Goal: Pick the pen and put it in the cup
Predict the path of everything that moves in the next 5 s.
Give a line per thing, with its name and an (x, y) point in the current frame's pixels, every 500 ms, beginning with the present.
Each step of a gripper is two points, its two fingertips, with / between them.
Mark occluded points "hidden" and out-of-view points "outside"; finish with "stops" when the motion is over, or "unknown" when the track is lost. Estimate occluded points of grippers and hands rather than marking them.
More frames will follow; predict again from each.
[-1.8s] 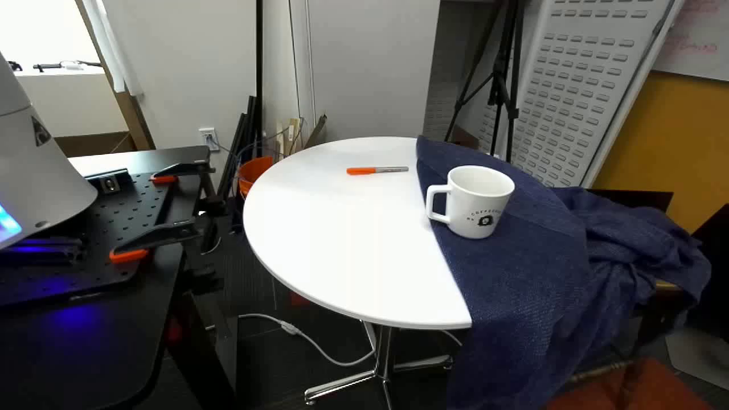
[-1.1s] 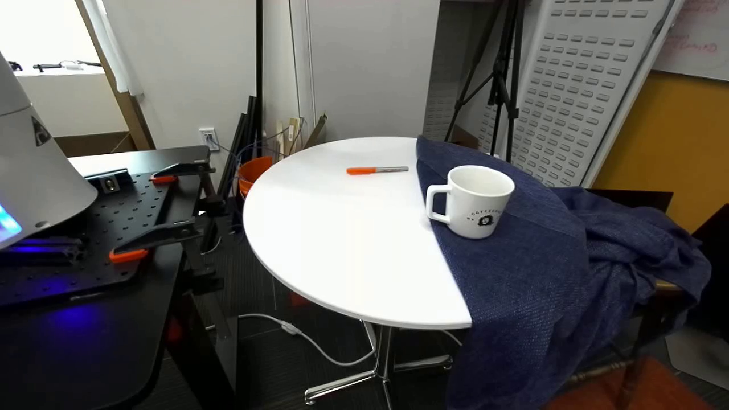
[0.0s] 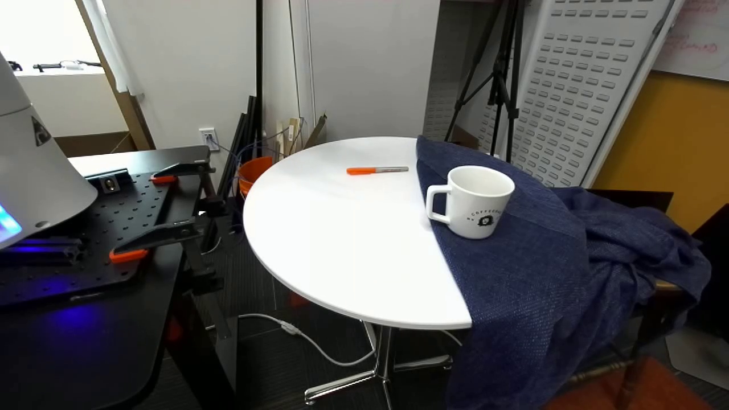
gripper: outside (366, 12)/(360, 5) (377, 67)/(371, 54) (385, 93)/(377, 79) (385, 96)/(377, 81) (376, 117)/(370, 101) (373, 146)/(368, 129) (378, 164)/(374, 147) (380, 173)/(376, 159) (381, 174)/(379, 165) (383, 170)/(383, 168)

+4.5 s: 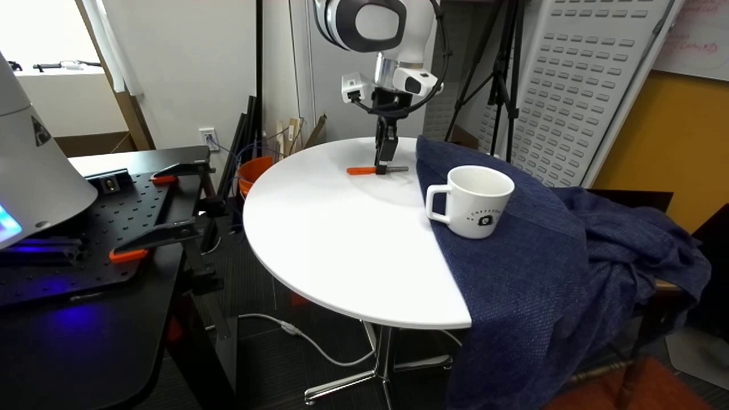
grey pen with orange cap: (377, 170) (381, 160) (386, 151) (394, 132) (410, 95) (434, 60) (472, 40) (486, 60) (497, 86) (509, 107) (516, 124)
gripper: (382, 173)/(380, 165) (383, 171)/(383, 168) (392, 163)/(392, 161) (399, 137)/(398, 136) (418, 95)/(417, 97) (440, 58)/(439, 62) (478, 37)/(477, 42) (493, 53)/(494, 57) (501, 86)/(502, 88) (511, 107)/(514, 107) (518, 126)/(520, 125)

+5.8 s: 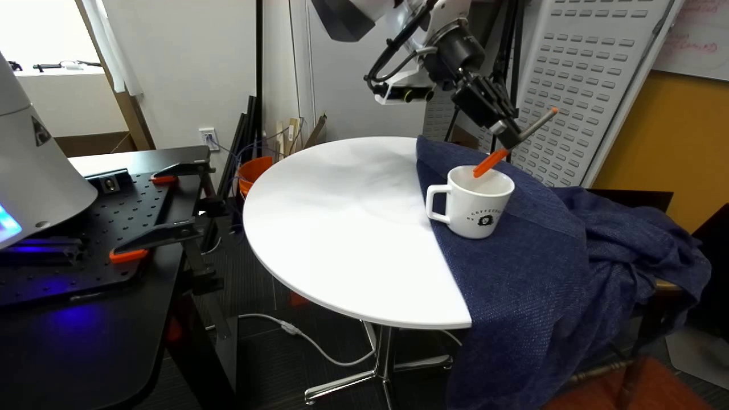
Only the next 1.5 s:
grey pen with orange cap: (514, 145) (476, 200) (481, 201) (473, 202)
gripper: (513, 145)/(517, 143) (504, 143)/(518, 137) (500, 134)/(515, 127) (497, 121)/(511, 113)

